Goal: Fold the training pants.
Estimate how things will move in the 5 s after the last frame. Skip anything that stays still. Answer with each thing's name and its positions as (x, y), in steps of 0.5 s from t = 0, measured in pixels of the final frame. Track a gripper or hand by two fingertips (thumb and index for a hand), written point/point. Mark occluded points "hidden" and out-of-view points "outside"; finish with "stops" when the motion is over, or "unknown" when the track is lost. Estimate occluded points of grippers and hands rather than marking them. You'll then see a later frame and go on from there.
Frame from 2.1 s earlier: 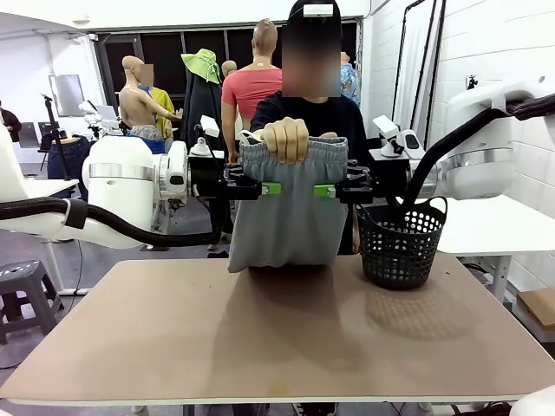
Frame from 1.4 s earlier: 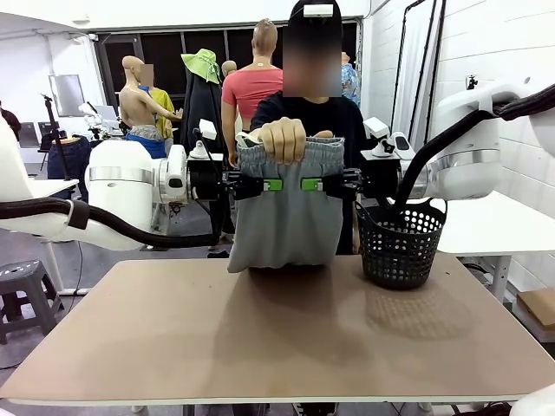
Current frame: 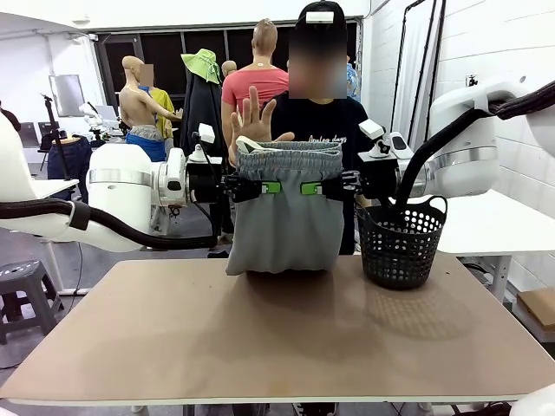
hand on the left: (293, 135)/(274, 101) (289, 173)/(274, 157) (284, 210)/(274, 213) (281, 234)/(274, 249) (281, 237)/(273, 250) (281, 235)/(274, 249) (282, 233)/(275, 247) (281, 232)/(275, 246) (281, 231)/(275, 244) (281, 211)/(276, 224) (280, 190)/(276, 203)
hand on the right: (362, 234)/(363, 247) (348, 238)/(350, 251) (334, 242)/(336, 255) (325, 245)/(326, 258) (323, 245)/(325, 258) (321, 241)/(321, 254) (319, 239)/(318, 252) (319, 240)/(320, 253) (319, 241)/(321, 254) (320, 217)/(322, 229) (321, 192)/(322, 204)

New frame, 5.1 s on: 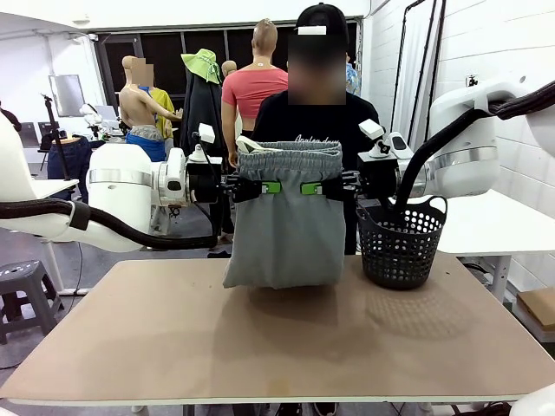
grey training pants: (287, 217) (288, 213) (288, 213) (288, 214) (288, 217) (288, 223) (287, 224) (287, 222) (286, 227) stops
hand on the left: (280, 186)/(277, 198) (281, 164)/(280, 174) (282, 153)/(283, 161) (284, 153)/(285, 161) (282, 159)/(282, 166) (277, 161)/(276, 167) (272, 153)/(273, 159) (261, 136)/(265, 144) (251, 131)/(253, 141) (249, 131)/(250, 141) (260, 121)/(254, 131)
hand on the right: (321, 187)/(323, 198) (325, 163)/(323, 172) (323, 146)/(319, 153) (323, 147)/(319, 154) (324, 156)/(321, 163) (326, 159)/(322, 166) (328, 153)/(325, 160) (327, 134)/(322, 145) (327, 130)/(323, 141) (314, 141)/(319, 157) (310, 148)/(310, 168)

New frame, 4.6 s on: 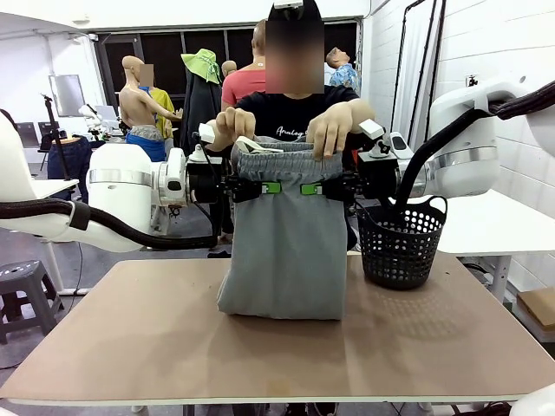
hand on the left: (249, 131)/(250, 141) (263, 119)/(255, 129) (283, 123)/(269, 130) (300, 134)/(282, 138) (297, 149)/(288, 159) (304, 137)/(290, 142) (302, 156)/(302, 171) (302, 157)/(298, 169) stops
hand on the right: (311, 144)/(317, 160) (310, 150)/(309, 170) (308, 152)/(304, 170) (308, 153)/(303, 170) (308, 153)/(303, 169) (310, 153)/(305, 170) (310, 152)/(304, 167) (321, 115)/(320, 99) (347, 200)/(350, 205) (361, 234)/(364, 247) (358, 237)/(362, 250)

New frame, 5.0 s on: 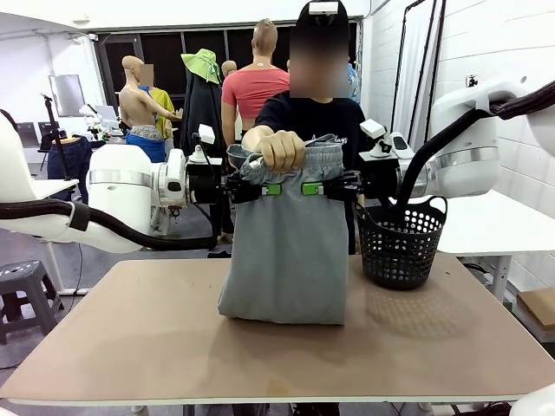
hand on the left: (301, 156)/(298, 167) (299, 153)/(297, 166) (299, 153)/(296, 166) (299, 153)/(296, 166) (300, 153)/(297, 166) (300, 154)/(297, 167) (305, 155)/(301, 167) (308, 155)/(303, 167) (307, 156)/(304, 170) (309, 158)/(312, 174) (307, 159)/(311, 175)
robot's left gripper: (281, 188)/(281, 186) (277, 191)/(275, 182) (271, 193)/(269, 179) (267, 195)/(264, 181) (255, 190)/(251, 176) (245, 190)/(241, 176) (244, 193)/(245, 178) (234, 198)/(242, 181) (236, 200)/(244, 184) (237, 203)/(246, 186) (227, 197)/(234, 181)
robot's right gripper: (301, 187)/(302, 189) (303, 183)/(307, 193) (306, 180)/(313, 193) (310, 180)/(315, 193) (327, 180)/(330, 193) (337, 175)/(340, 189) (346, 174)/(346, 188) (338, 183)/(338, 193) (339, 192)/(346, 197) (335, 191)/(342, 198) (330, 194)/(335, 202)

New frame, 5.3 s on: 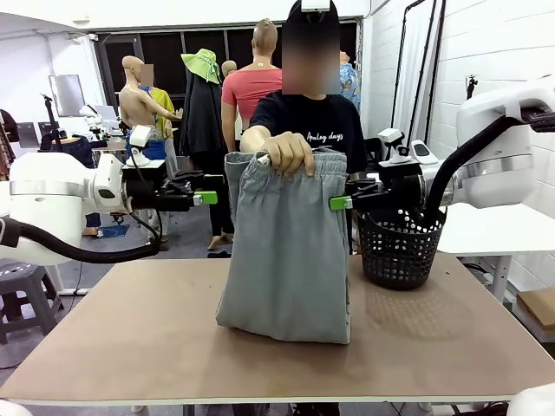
hand on the left: (306, 159)/(310, 176) (306, 161)/(310, 178) (305, 162)/(309, 179) (304, 164)/(309, 181) (305, 164)/(309, 181) (306, 164)/(309, 181) (306, 163)/(307, 180) (304, 160)/(302, 176) (302, 157)/(301, 172) stops
robot's left gripper: (218, 198)/(224, 181) (226, 211)/(231, 193) (237, 211)/(237, 189) (245, 216)/(246, 195) (252, 218)/(252, 197) (258, 217)/(256, 196) (265, 207)/(260, 189) (275, 209)/(270, 193) (276, 206)/(271, 190) (280, 193)/(276, 182) (281, 192)/(279, 188)
robot's right gripper: (326, 195)/(329, 204) (324, 194)/(327, 204) (323, 195)/(326, 205) (319, 199)/(321, 209) (314, 197)/(321, 206) (314, 198)/(324, 207) (307, 199)/(312, 211) (299, 197)/(303, 209) (296, 192)/(300, 205) (293, 186)/(295, 195) (295, 187)/(296, 189)

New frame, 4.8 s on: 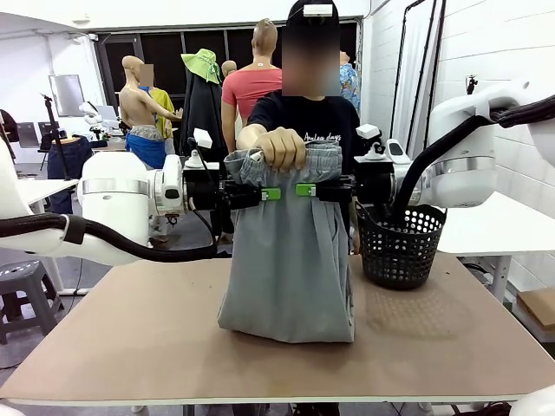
black perforated basket: (401, 244) (401, 244) (401, 244) (401, 244) (401, 244) (401, 244) (401, 244) (401, 244) (401, 244) (388, 236) (369, 224)
hand on the left: (301, 154)/(299, 169) (303, 154)/(303, 168) (304, 154)/(304, 168) (305, 137)/(321, 139) (274, 177)/(273, 186) outside outside outside outside outside outside
hand on the right: (352, 243)/(356, 254) (351, 242)/(355, 253) (353, 243)/(356, 254) (354, 243)/(357, 254) (357, 242)/(360, 253) (359, 242)/(362, 254) (358, 239)/(361, 251) (357, 223)/(362, 233) (353, 205)/(359, 213) (342, 193)/(348, 201) (323, 183)/(330, 191)

